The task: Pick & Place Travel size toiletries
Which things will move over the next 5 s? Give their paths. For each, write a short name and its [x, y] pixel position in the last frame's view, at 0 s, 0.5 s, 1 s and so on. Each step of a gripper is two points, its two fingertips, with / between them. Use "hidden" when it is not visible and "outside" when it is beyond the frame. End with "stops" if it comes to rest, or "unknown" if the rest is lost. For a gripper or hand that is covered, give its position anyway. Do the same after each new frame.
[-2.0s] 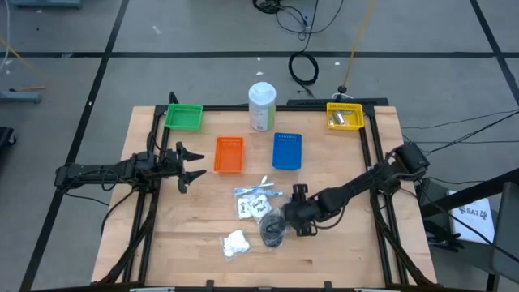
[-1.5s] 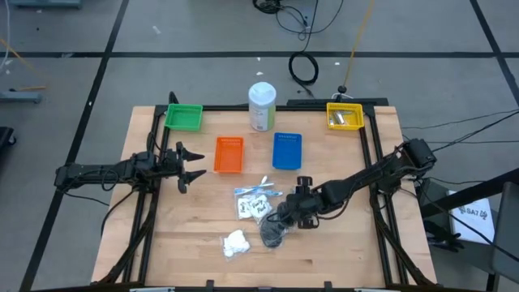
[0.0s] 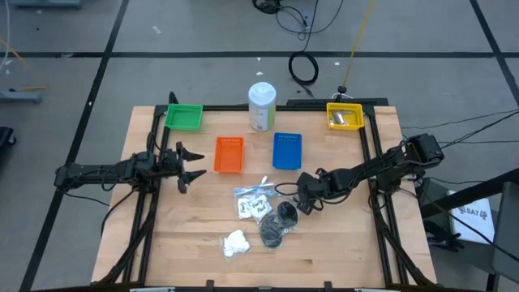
silver wrapped toiletry packet: [298, 204] [300, 202] hidden hidden [339, 118] stops
robot's right gripper: [304, 194]/[306, 190] [303, 192]/[304, 190] [303, 182]/[304, 180] [320, 146]/[322, 145] [344, 115]/[346, 115] [344, 107]/[347, 106] [341, 108]/[349, 106] [301, 143]/[303, 138] [294, 192]/[296, 183] [291, 205]/[293, 197] [303, 199]/[307, 191]

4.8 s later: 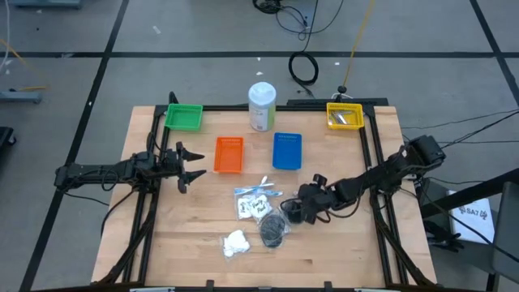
robot's right gripper: [297, 202]/[300, 194] [304, 198]/[306, 190] [302, 197]/[304, 191] [296, 199]/[297, 194] [300, 198]/[302, 191] [306, 195]/[306, 193] [301, 192]/[302, 190] [312, 143]/[314, 142] [338, 112]/[340, 111] [345, 106]/[351, 105] [320, 116]/[326, 113]

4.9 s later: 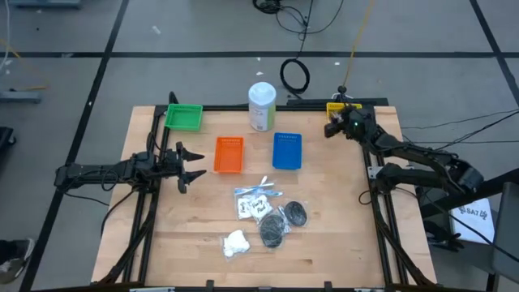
silver wrapped toiletry packet: [284, 216] [284, 216] hidden hidden hidden hidden hidden hidden hidden [317, 196] [317, 196]
round black item in clear wrap: [295, 213] [295, 213] [295, 213] [299, 210] [303, 206] [307, 203] [310, 200] [313, 197] [319, 190] [328, 183] [331, 182]
round black item in clear wrap: [273, 225] [273, 225] [273, 225] [279, 218] [285, 212] [290, 207] stops
robot's right gripper: [331, 111]/[338, 109] [301, 166]/[298, 159] [277, 220]/[277, 211] [278, 224]/[278, 216] [288, 205]/[290, 198] [300, 192]/[304, 186] [304, 190]/[308, 184] [306, 186]/[309, 182] [300, 183]/[301, 181] [308, 151]/[310, 149] [343, 112]/[345, 112]

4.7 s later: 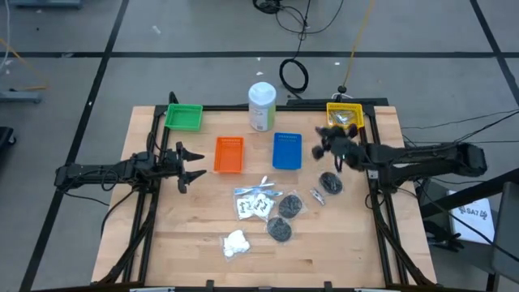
silver wrapped toiletry packet: [317, 196] [317, 196] [317, 196] [317, 196] [317, 196] [317, 196] [317, 196] [313, 187] [309, 177] [317, 157] [329, 135]
robot's right gripper: [320, 129]/[322, 127] [351, 110]/[354, 110] [347, 108]/[356, 107] [307, 148]/[305, 142] [305, 199]/[307, 190] [314, 205]/[318, 198] [318, 203]/[322, 197] [316, 199]/[317, 197] [311, 189]/[312, 187] [325, 138]/[328, 137] [347, 112]/[351, 111]

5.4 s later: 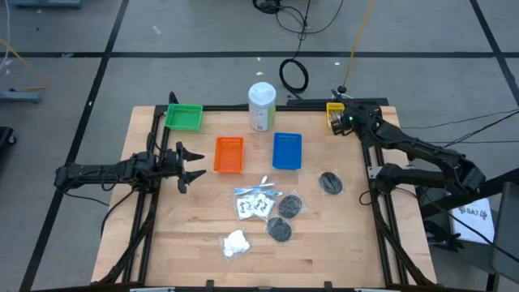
robot's right gripper: [346, 110]/[354, 108] [321, 135]/[326, 130] [307, 175]/[310, 168] [342, 173]/[348, 169] [336, 174]/[341, 171] [331, 173]/[336, 170] [332, 173]/[336, 171] [324, 162]/[328, 159] [315, 159]/[318, 152] [330, 167]/[338, 163] [328, 172]/[335, 168]

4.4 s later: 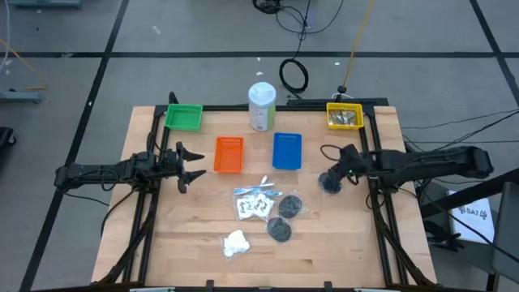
round black item in clear wrap: [330, 182] [328, 182] [327, 182] [316, 176] [299, 163] [293, 157] [288, 152] stops
robot's right gripper: [330, 165]/[337, 161] [328, 172]/[336, 168] [326, 174]/[329, 172] [314, 168]/[314, 168] [305, 151]/[305, 151] [297, 143]/[297, 143] [296, 142]/[298, 138] [289, 193]/[287, 182] [299, 216]/[301, 208] [304, 214]/[308, 210] [302, 210]/[307, 207]

